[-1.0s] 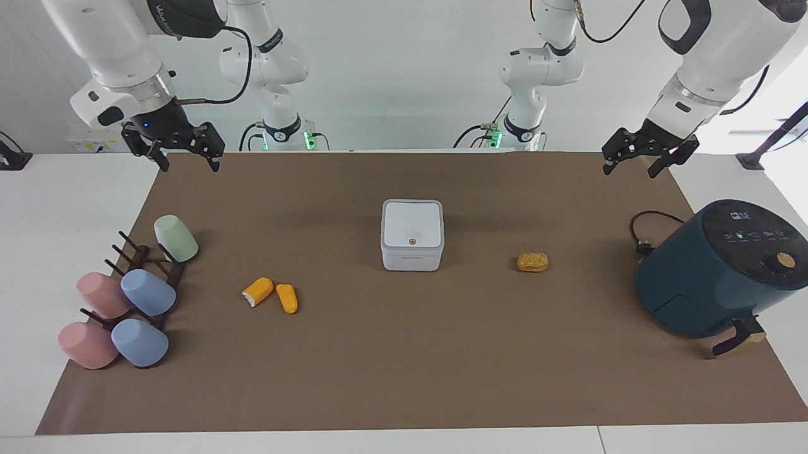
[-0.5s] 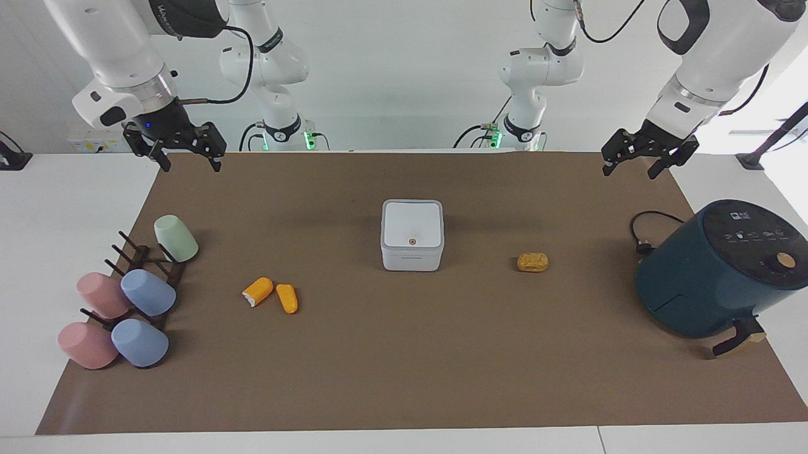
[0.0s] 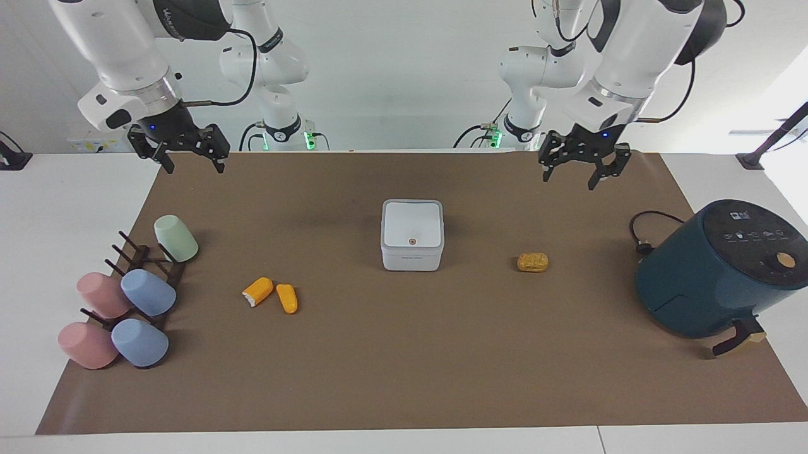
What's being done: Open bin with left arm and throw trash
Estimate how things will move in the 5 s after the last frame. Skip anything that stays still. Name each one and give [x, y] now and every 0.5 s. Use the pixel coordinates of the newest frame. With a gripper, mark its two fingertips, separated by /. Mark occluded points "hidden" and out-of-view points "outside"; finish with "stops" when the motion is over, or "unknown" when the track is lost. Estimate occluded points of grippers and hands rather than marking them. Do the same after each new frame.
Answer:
orange piece with white end: [258, 291] [258, 291] [258, 291] [256, 293] [255, 291] [270, 267] [389, 223] [405, 223] [415, 242] stops
robot's left gripper: [549, 179]/[591, 186] [479, 197]/[488, 199] [428, 225]/[429, 225] [416, 243]/[416, 243] [424, 228]/[424, 228] [482, 191]/[490, 193] [541, 180]/[581, 187] [594, 172]/[637, 175] [605, 189]/[649, 192] [575, 221]/[616, 223] [530, 252]/[565, 251]
robot's right gripper: [173, 170]/[219, 170] [196, 233]/[237, 235] [232, 280]/[267, 286] [240, 288]/[271, 297] [252, 291]/[265, 295] [267, 265]/[282, 266] [392, 219]/[407, 222] [402, 223]/[415, 226] [393, 214]/[426, 222] [327, 252]/[365, 252] [295, 270]/[332, 265]

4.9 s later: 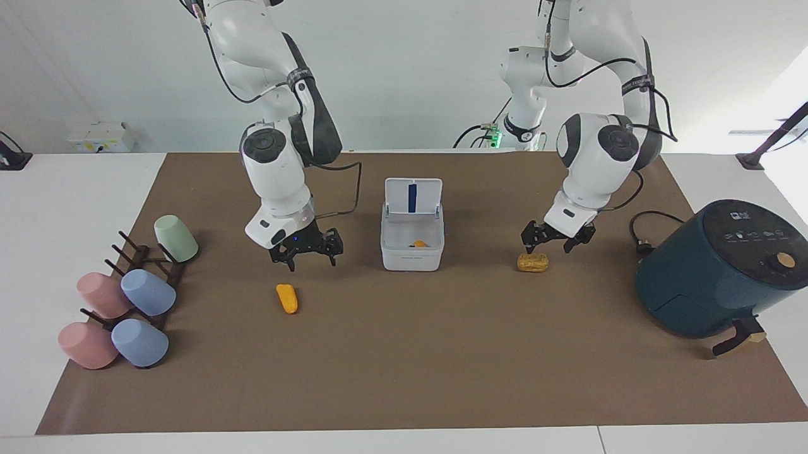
yellow-orange corn piece: [287, 298] [286, 298] [284, 299] [280, 304] [280, 306] [278, 305] [307, 279] [359, 243] [403, 219] [414, 241] [412, 247]
golden-brown nugget: [533, 262] [533, 262] [533, 262] [523, 249] [451, 227] [410, 229] stops
robot's left gripper: [533, 250]/[569, 249] [523, 265]/[556, 263] [519, 268]/[546, 267] [507, 256]/[534, 254] [432, 235]/[460, 233] [398, 219]/[430, 219] [425, 222]/[460, 219] [513, 216]/[550, 216] [580, 197]/[620, 198] [619, 173]/[661, 174] [619, 169]/[662, 170]
robot's right gripper: [294, 268]/[331, 263] [286, 276]/[322, 268] [278, 287]/[312, 276] [271, 293]/[304, 280] [270, 302]/[287, 295] [271, 301]/[283, 295] [288, 270]/[301, 268] [365, 237]/[377, 239] [408, 204]/[420, 208] [407, 201]/[430, 211] [335, 210]/[373, 220]

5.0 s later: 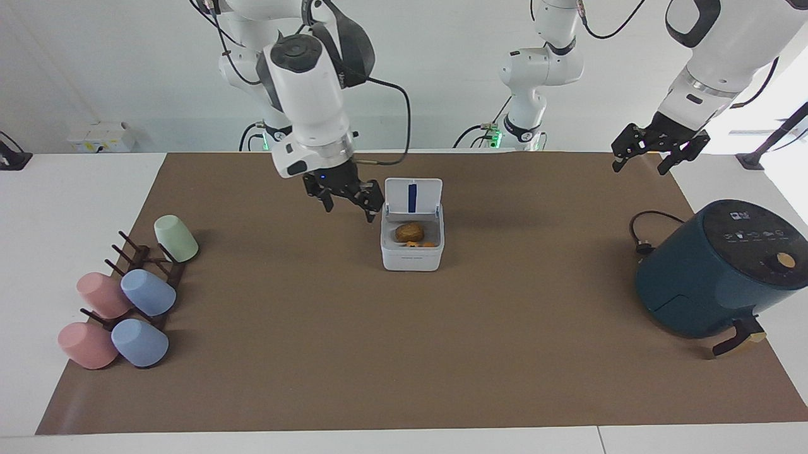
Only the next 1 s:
robot's right gripper: [332, 210]/[370, 219] [238, 162]/[282, 168] [191, 164]/[235, 169]

